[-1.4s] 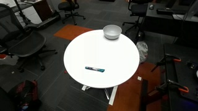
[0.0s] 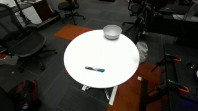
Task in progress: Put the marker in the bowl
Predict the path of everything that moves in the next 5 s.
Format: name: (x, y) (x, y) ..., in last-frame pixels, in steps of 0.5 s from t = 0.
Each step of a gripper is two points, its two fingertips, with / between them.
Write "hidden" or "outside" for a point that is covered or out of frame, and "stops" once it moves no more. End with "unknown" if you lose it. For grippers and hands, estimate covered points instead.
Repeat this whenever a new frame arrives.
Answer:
teal marker: (95, 69) (95, 69) (95, 69) (95, 69) (95, 69) (95, 69) (95, 68) (95, 65) (91, 47) (97, 21) (106, 12)
gripper: (135, 27)/(140, 37) (120, 44)/(122, 55) (107, 53)/(108, 65) (101, 55)/(100, 66) (98, 57)/(97, 68) (97, 60)/(96, 71) (95, 63)/(95, 69) (94, 65)/(94, 67) (91, 46)/(90, 48) (96, 17)/(95, 19) (107, 10)/(106, 11)

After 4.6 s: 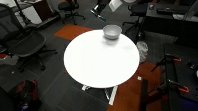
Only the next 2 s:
teal marker: (98, 16) (108, 13) (112, 17) (111, 25) (110, 33)
gripper: (98, 14)/(97, 15) (109, 10)/(108, 11) (114, 15)/(113, 16) (115, 21)/(114, 22) (115, 22)/(110, 24)

